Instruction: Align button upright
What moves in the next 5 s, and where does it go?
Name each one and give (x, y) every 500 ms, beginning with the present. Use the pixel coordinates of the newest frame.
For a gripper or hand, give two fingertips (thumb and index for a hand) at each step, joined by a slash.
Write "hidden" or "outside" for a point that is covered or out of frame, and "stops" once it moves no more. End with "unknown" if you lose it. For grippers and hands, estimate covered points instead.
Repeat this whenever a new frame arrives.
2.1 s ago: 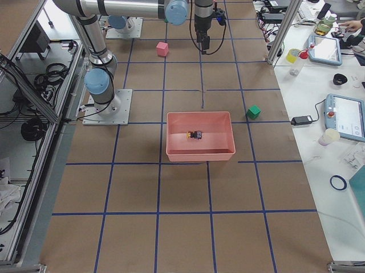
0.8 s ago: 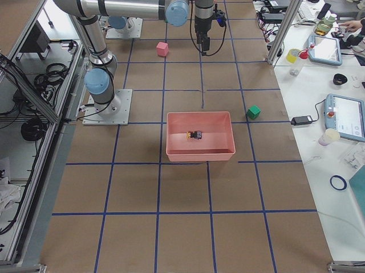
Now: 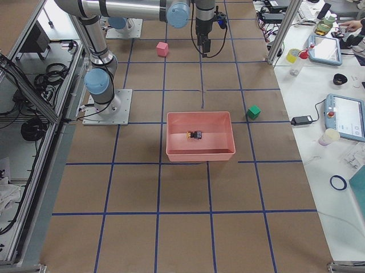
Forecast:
human hand: (346, 30)/(338, 24) (346, 30)/(338, 24) (346, 30)/(338, 24) (343, 28)/(334, 23) (339, 25)/(326, 20) (335, 22)/(322, 18) (334, 23)/(324, 17) (333, 24)/(325, 16) outside outside outside
robot's right gripper: (200, 46)/(204, 57) (203, 54)/(206, 66) (204, 82)/(205, 96) (203, 102)/(202, 117) (198, 115)/(197, 129) (197, 122)/(194, 136) (195, 127)/(192, 141) (191, 129)/(188, 142) (191, 132)/(188, 144) (191, 133)/(188, 144) (191, 136)/(189, 141)

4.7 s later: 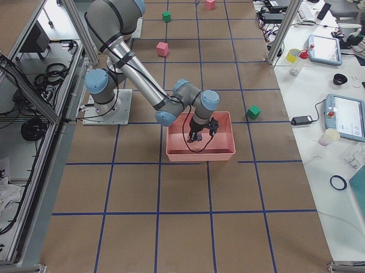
yellow-capped black push button: (195, 136) (199, 132) (204, 123) (210, 109) (213, 93) (213, 76) (214, 59) (214, 52) (213, 53) (211, 55) (210, 57)
human hand: outside outside outside outside outside outside (336, 21)/(320, 20) (338, 21)/(325, 16) (341, 23)/(332, 16) (345, 26)/(338, 20) (349, 30)/(344, 24)
robot's right gripper: (190, 135)/(188, 142) (193, 134)/(191, 140) (198, 129)/(196, 135) (205, 113)/(204, 119) (210, 85)/(209, 90) (212, 67)/(212, 72) (210, 56)/(210, 61) (209, 51)/(208, 56) (212, 54)/(210, 58) (211, 56)/(210, 60) (207, 56)/(206, 60)

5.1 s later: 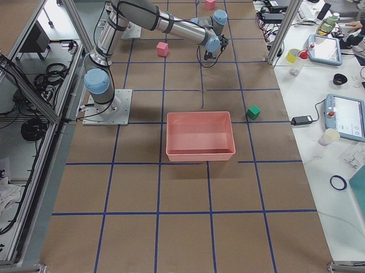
robot's left gripper: outside outside outside outside outside outside/(196, 7) (197, 16)/(197, 24) (198, 27)/(199, 36) (199, 38)/(202, 46) (203, 45)/(207, 54) (205, 49)/(209, 57)
robot's right gripper: (207, 55)/(206, 59) (209, 54)/(207, 59) (208, 54)/(205, 60) (210, 47)/(206, 57) (211, 47)/(209, 57) (207, 49)/(207, 58) (211, 45)/(211, 55) (214, 41)/(214, 52) (209, 38)/(210, 50) (203, 41)/(204, 52) (199, 43)/(200, 54)

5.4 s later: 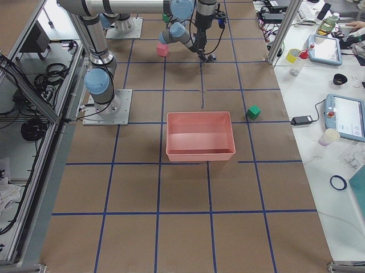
yellow-capped black push button: (210, 57) (210, 57) (210, 57) (210, 57) (210, 55) (210, 52) (210, 49) hidden hidden hidden (202, 55)
robot's left gripper: (204, 51)/(208, 59) (204, 51)/(208, 60) (204, 52)/(208, 60) (205, 54)/(207, 59) (206, 54)/(207, 58) (207, 50)/(209, 54) (206, 45)/(207, 50) (202, 42)/(203, 46) (195, 41)/(196, 45) (193, 44)/(195, 47) (196, 50)/(201, 53)

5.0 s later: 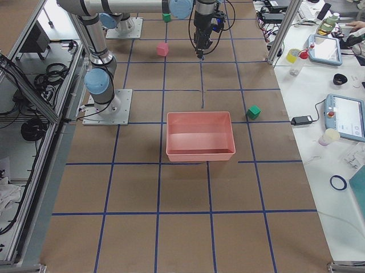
robot's left gripper: (196, 50)/(200, 53) (200, 50)/(205, 52) (199, 50)/(205, 52) (199, 51)/(204, 53) (198, 52)/(203, 54) (196, 47)/(207, 52) (198, 34)/(210, 38) (196, 11)/(203, 16) outside outside outside

